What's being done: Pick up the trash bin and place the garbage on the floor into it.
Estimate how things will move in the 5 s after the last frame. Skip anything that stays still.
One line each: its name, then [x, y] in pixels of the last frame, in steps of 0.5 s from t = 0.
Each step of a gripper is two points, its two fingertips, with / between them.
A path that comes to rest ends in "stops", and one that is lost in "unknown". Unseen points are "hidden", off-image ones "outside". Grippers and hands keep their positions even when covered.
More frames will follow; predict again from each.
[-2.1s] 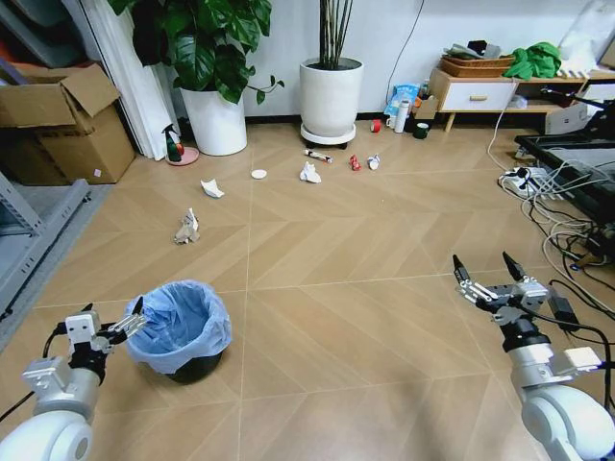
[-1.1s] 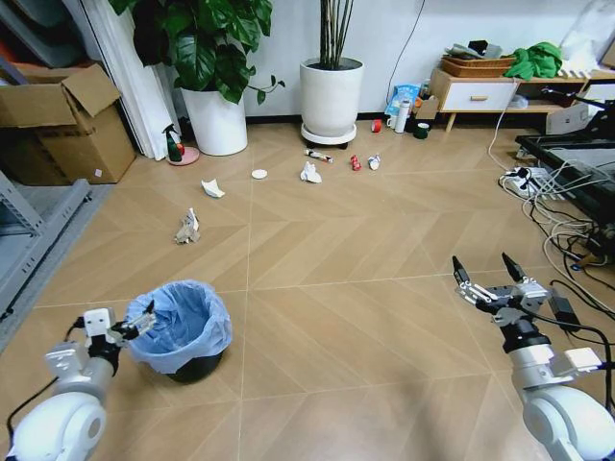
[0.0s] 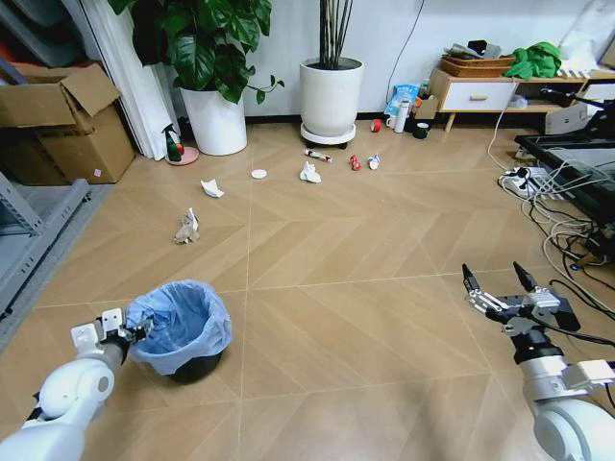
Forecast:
trash bin with blue liner: [180, 330] [182, 330] [176, 311] [169, 285] [178, 292] stops
crumpled brown paper: [187, 228] [187, 228] [187, 228] [187, 228] [189, 228] [198, 231] [202, 237] [208, 248] [222, 263] [236, 279] [258, 308]
light blue face mask: [211, 189] [211, 189] [211, 189] [211, 189] [213, 190] [220, 192] [224, 196] [230, 205] [243, 216] [257, 228] [274, 245]
white round lid: [258, 174] [258, 174] [258, 174] [258, 174] [260, 174] [267, 177] [271, 180] [278, 187] [292, 197] [307, 206] [326, 221]
robot's left gripper: [131, 324]/[151, 319] [140, 327]/[140, 327] [130, 303]/[130, 303] [119, 281]/[119, 281] [130, 288]/[130, 288] stops
robot's right gripper: [511, 264]/[468, 267] [512, 262]/[468, 266] [510, 268]/[467, 271] [531, 288]/[485, 288] [536, 292]/[490, 292] [536, 291]/[489, 291] [538, 291]/[491, 291] stops

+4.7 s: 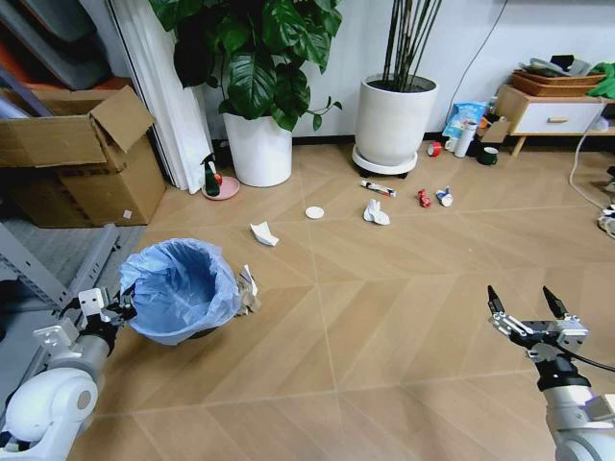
trash bin with blue liner: [180, 291] [180, 291] [181, 291] [183, 292] [183, 302] [180, 314] [177, 318] [178, 315] [178, 314] [182, 318] [193, 327]
crumpled brown paper: [245, 292] [266, 319] [285, 350] [297, 386] [298, 395] [298, 394] [298, 394] [296, 394] [293, 393] [304, 370] [331, 309]
light blue face mask: [263, 234] [282, 252] [298, 272] [309, 295] [310, 301] stops
white round lid: [314, 212] [333, 227] [351, 243] [365, 261] stops
robot's left gripper: [132, 287]/[133, 287] [133, 286]/[133, 286] [134, 287]/[134, 287] [135, 286]/[135, 286] [132, 295]/[133, 295] [129, 311]/[129, 311] [127, 307]/[127, 307] [128, 307]/[128, 307] [128, 306]/[128, 306] [134, 312]/[134, 312] [148, 316]/[148, 316]
robot's right gripper: [541, 289]/[493, 289] [540, 289]/[493, 289] [539, 288]/[492, 290] [534, 287]/[488, 289] [431, 310]/[401, 320] [340, 355]/[316, 369] [323, 372]/[300, 387] [312, 386]/[294, 397] [299, 393]/[294, 396] [304, 372]/[304, 372] [337, 308]/[337, 308]

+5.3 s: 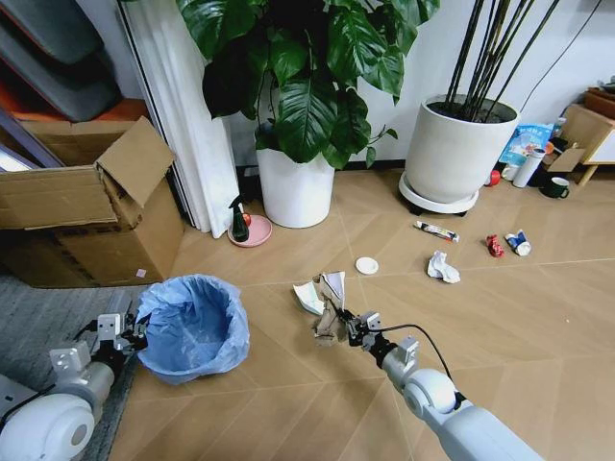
trash bin with blue liner: [193, 327] [193, 327] [219, 330] [229, 341] [232, 343] [229, 340] [225, 337] [222, 336] stops
crumpled brown paper: [331, 309] [331, 309] [372, 284] [344, 249] [266, 271] [243, 306] [234, 343] [228, 351] [224, 351] [219, 351] [219, 348]
light blue face mask: [310, 300] [310, 300] [310, 300] [310, 300] [310, 300] [310, 300] [310, 300] [310, 301] [310, 303] [309, 304] [311, 327]
white round lid: [367, 265] [367, 265] [367, 265] [367, 265] [367, 265] [367, 265] [367, 265] [367, 266] [367, 268] [367, 270] [371, 287]
robot's left gripper: [148, 316]/[148, 316] [148, 316]/[148, 316] [180, 316]/[180, 316] [191, 323]/[191, 323] [196, 321]/[196, 321] [195, 320]/[195, 320] [188, 317]/[188, 317] [173, 310]/[173, 310] [176, 314]/[176, 314] [175, 319]/[176, 319] [178, 319]/[178, 319]
robot's right gripper: [337, 309]/[336, 309] [336, 310]/[336, 310] [382, 287]/[382, 287] [351, 253]/[350, 253] [272, 269]/[271, 269] [231, 307]/[230, 310] [235, 295]/[232, 321] [353, 255]/[329, 270] [415, 298]/[388, 309] [414, 309]/[387, 320] [411, 306]/[385, 318]

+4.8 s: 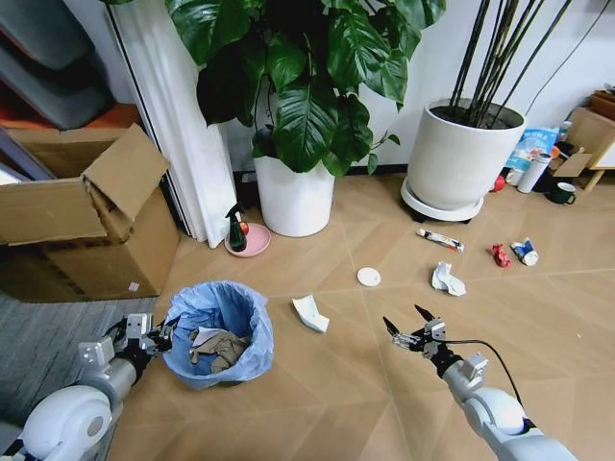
trash bin with blue liner: [219, 334] [219, 333] [220, 333] [219, 332] [218, 332] [217, 331] [222, 338] [232, 350] [238, 352] stops
crumpled brown paper: [219, 349] [219, 348] [220, 348] [219, 347] [218, 346] [218, 346] [223, 352] [233, 363] [239, 366] stops
light blue face mask: [310, 314] [311, 347] [311, 343] [311, 342] [311, 342] [313, 341] [308, 322] [296, 290] [270, 290] [254, 318] [259, 320]
white round lid: [369, 277] [375, 302] [374, 299] [374, 299] [374, 299] [374, 299] [374, 299] [374, 299] [374, 299] [374, 299] hidden
robot's left gripper: [177, 319]/[178, 319] [178, 318]/[178, 318] [179, 318]/[179, 318] [177, 317]/[178, 317] [177, 316]/[177, 316] [177, 316]/[177, 316] [180, 323]/[180, 323] [196, 329]/[196, 329] [206, 324]/[206, 324] stops
robot's right gripper: [412, 307]/[386, 318] [400, 308]/[375, 323] [354, 340]/[336, 363] [329, 345]/[312, 369] [316, 345]/[305, 359] [313, 357]/[312, 358] [318, 326]/[318, 327] [317, 291]/[317, 292] [277, 306]/[277, 306] [254, 330]/[254, 338] [256, 320]/[256, 350]

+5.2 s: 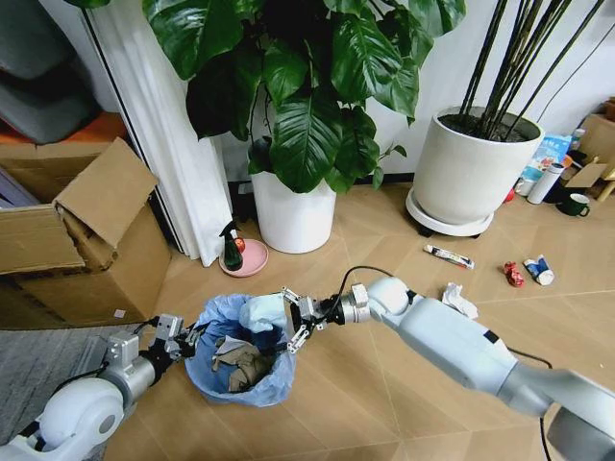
trash bin with blue liner: [240, 350] [241, 349] [241, 350] [239, 345] [238, 334] [239, 333] [241, 338] [244, 344] [248, 354] [250, 362] [250, 355]
crumpled brown paper: [243, 363] [244, 362] [244, 362] [242, 359] [240, 348] [241, 346] [243, 352] [246, 357] [250, 367] [252, 374] [253, 368]
light blue face mask: [263, 313] [252, 315] [244, 289] [249, 327] [262, 323] [272, 328] [281, 336] [289, 343] [287, 342] [258, 369] [250, 369]
robot's left gripper: [207, 324]/[207, 324] [207, 324]/[208, 324] [207, 324]/[207, 324] [206, 321]/[206, 321] [203, 312]/[203, 312] [203, 311]/[203, 311] [206, 317]/[206, 317] [207, 318]/[207, 318] [214, 330]/[214, 330] stops
robot's right gripper: [258, 308]/[262, 348] [251, 315]/[271, 357] [246, 290]/[258, 334] [245, 318]/[259, 366] [266, 332]/[281, 377] [295, 316]/[305, 357] [302, 309]/[310, 350] [298, 306]/[305, 348] [264, 262]/[265, 303] [265, 243]/[261, 282] [382, 263]/[359, 279]

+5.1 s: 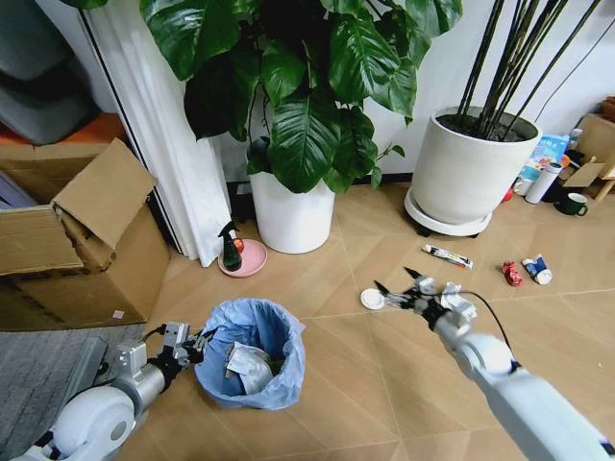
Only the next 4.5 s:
white round lid: [374, 299] [374, 302] [377, 313] [383, 337] [390, 359] [391, 366] [391, 365] [390, 364] stops
robot's right gripper: [397, 267]/[372, 280] [440, 307]/[411, 311] [436, 309]/[408, 314] [429, 313]/[401, 319] [424, 315]/[397, 323] [394, 349]/[371, 365] [395, 362]/[372, 376] [387, 359]/[365, 371] [376, 357]/[358, 368] [375, 364]/[369, 368]

